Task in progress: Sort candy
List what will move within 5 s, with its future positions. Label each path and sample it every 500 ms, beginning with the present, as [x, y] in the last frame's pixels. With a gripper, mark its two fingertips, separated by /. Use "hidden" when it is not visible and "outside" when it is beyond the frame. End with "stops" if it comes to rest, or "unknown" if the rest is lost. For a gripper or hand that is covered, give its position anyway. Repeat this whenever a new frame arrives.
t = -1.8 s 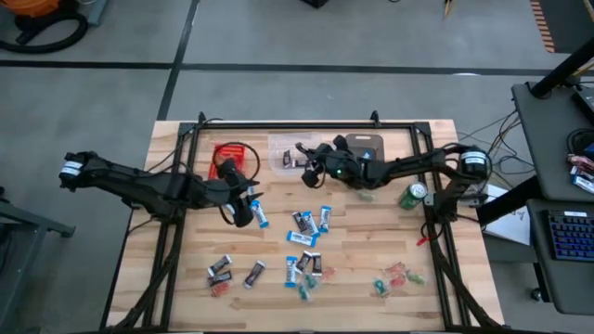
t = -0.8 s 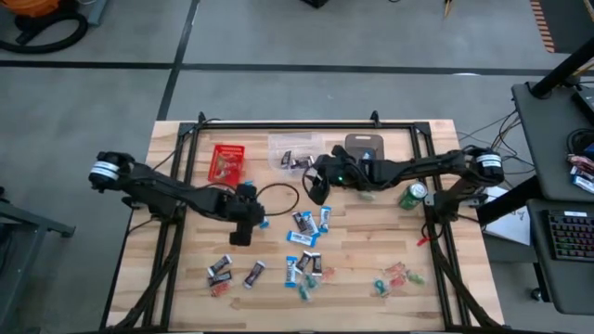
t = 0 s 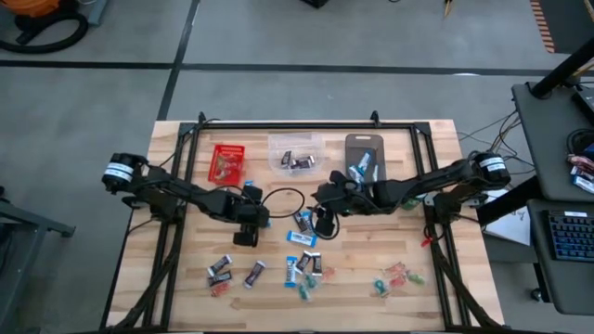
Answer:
blue candy bar: [262, 215] [267, 217] [274, 218] [273, 218] [273, 219] [277, 219] [282, 219] [288, 220] [294, 223] [297, 226] [325, 200]
robot's left gripper: [261, 212]/[259, 221] [264, 216]/[264, 216] [270, 216]/[270, 216] [271, 220]/[271, 220] [270, 214]/[269, 223] [266, 217]/[266, 222] [270, 216]/[270, 216] [285, 220]/[285, 220] [291, 224]/[291, 224] [290, 225]/[290, 226] [279, 218]/[278, 226]
robot's right gripper: [308, 206]/[311, 196] [309, 218]/[312, 207] [311, 221]/[314, 211] [311, 221]/[314, 211] [311, 224]/[313, 214] [311, 226]/[314, 216] [309, 227]/[311, 217] [296, 220]/[298, 210] [294, 228]/[296, 217] [295, 228]/[295, 228] [313, 201]/[314, 200]

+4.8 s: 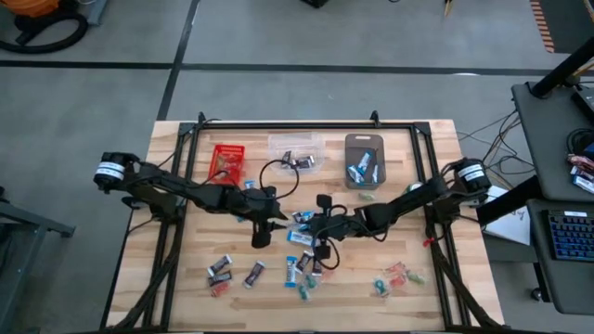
blue candy bar: [300, 226] [364, 161] hidden [356, 157] stops
robot's left gripper: [286, 221]/[286, 228] [281, 216]/[281, 224] [277, 217]/[278, 225] [248, 202]/[254, 207] [237, 207]/[241, 211] [236, 212]/[240, 217] [235, 211]/[242, 220] [239, 216]/[240, 218] [254, 229]/[254, 229] [280, 244]/[280, 244] [293, 247]/[293, 247]
robot's right gripper: [299, 225]/[300, 224] [347, 160]/[348, 160] [352, 156]/[361, 152] [342, 166]/[352, 160] [341, 167]/[350, 161] [340, 168]/[349, 162] [340, 168]/[349, 162] [339, 170]/[348, 164] [338, 172]/[347, 166] [312, 226]/[312, 214] [304, 244]/[302, 231]

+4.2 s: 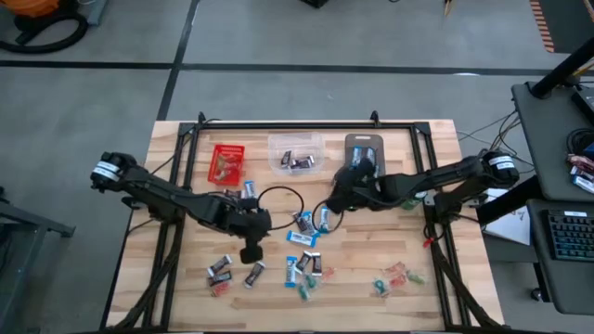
blue candy bar: hidden hidden hidden [299, 243] hidden hidden hidden [353, 159] stops
robot's left gripper: [267, 235]/[267, 235] [287, 245]/[287, 245] [295, 248]/[295, 248] [296, 249]/[296, 249] [293, 239]/[292, 242] [283, 220]/[283, 224] [280, 220]/[281, 224] [282, 222]/[282, 226] [293, 227]/[292, 234] [299, 220]/[293, 229] [301, 219]/[296, 228]
robot's right gripper: [332, 182]/[339, 174] [309, 238]/[308, 225] [300, 248]/[298, 235] [298, 248]/[297, 245] [301, 241]/[301, 240] [340, 162]/[341, 162] [353, 154]/[359, 150] [346, 166]/[352, 161] [338, 185]/[343, 180] [337, 199]/[342, 194] [336, 200]/[341, 195]

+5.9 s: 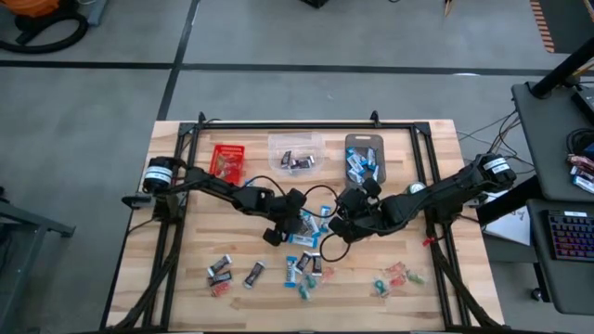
dark candy bar: [300, 222] [299, 220] [299, 194] [288, 146] [291, 153] stops
robot's left gripper: [300, 222]/[298, 225] [296, 225]/[295, 225] [296, 190]/[296, 190] [283, 150]/[283, 150] [279, 151]/[281, 157] [286, 173]/[288, 182] [284, 199]/[285, 209] stops
robot's right gripper: [336, 200]/[341, 195] [336, 200]/[341, 195] [335, 200]/[340, 195] [335, 200]/[339, 194] [334, 201]/[339, 195] [339, 214]/[343, 209] [358, 204]/[364, 201] [360, 200]/[364, 198] [363, 200]/[367, 198] [361, 199]/[366, 197] [361, 201]/[361, 200]

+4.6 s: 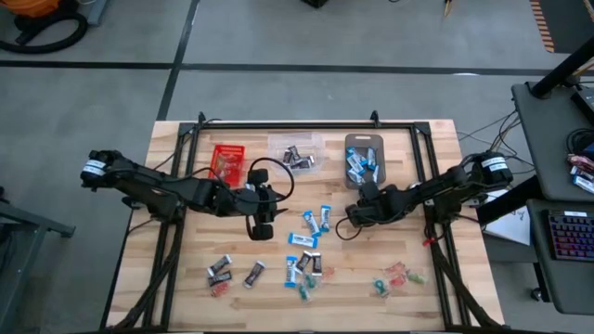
green candy in clear wrapper: hidden hidden hidden [312, 233] [297, 241] [298, 239] [299, 235] hidden hidden [228, 163] [228, 163]
robot's left gripper: [286, 198]/[287, 208] [288, 201]/[288, 210] [292, 215]/[291, 225] [288, 221]/[286, 231] [299, 242]/[294, 252] [305, 247]/[301, 254] [294, 231]/[294, 232] [233, 165]/[233, 165] [224, 163]/[228, 166] [244, 181]/[248, 187] [251, 207]/[252, 214]
robot's right gripper: [361, 200]/[365, 197] [360, 202]/[360, 202] [346, 208]/[346, 208] [316, 236]/[316, 236] [301, 243]/[301, 243] [302, 245]/[302, 245] [301, 234]/[301, 234] [301, 211]/[301, 211] [302, 212]/[302, 212] [313, 212]/[313, 211] [327, 211]/[327, 211]

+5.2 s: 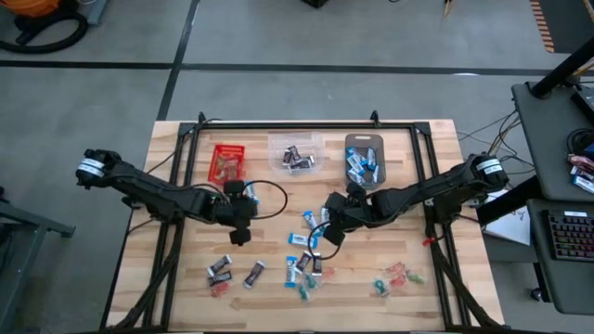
blue candy bar: [251, 193] [251, 194] [252, 195] [251, 197] [248, 200] [246, 203] [246, 205] [277, 219] [291, 224] [304, 230] [308, 233]
robot's left gripper: [254, 206]/[255, 213] [254, 193]/[257, 202] [255, 202]/[256, 205] [247, 218]/[247, 221] [236, 213]/[238, 223] [238, 208]/[241, 218] [242, 214]/[243, 214] [278, 221]/[278, 222] [294, 225]/[294, 226] [304, 233]/[304, 234] [305, 236]/[305, 238]
robot's right gripper: [329, 212]/[329, 212] [328, 213]/[328, 213] [328, 213]/[328, 213] [328, 213]/[328, 213] [328, 213]/[328, 213] [328, 212]/[328, 212] [327, 212]/[327, 212] [306, 218]/[306, 218] [300, 227]/[300, 216] [301, 235]/[300, 220] [302, 238]/[301, 233]

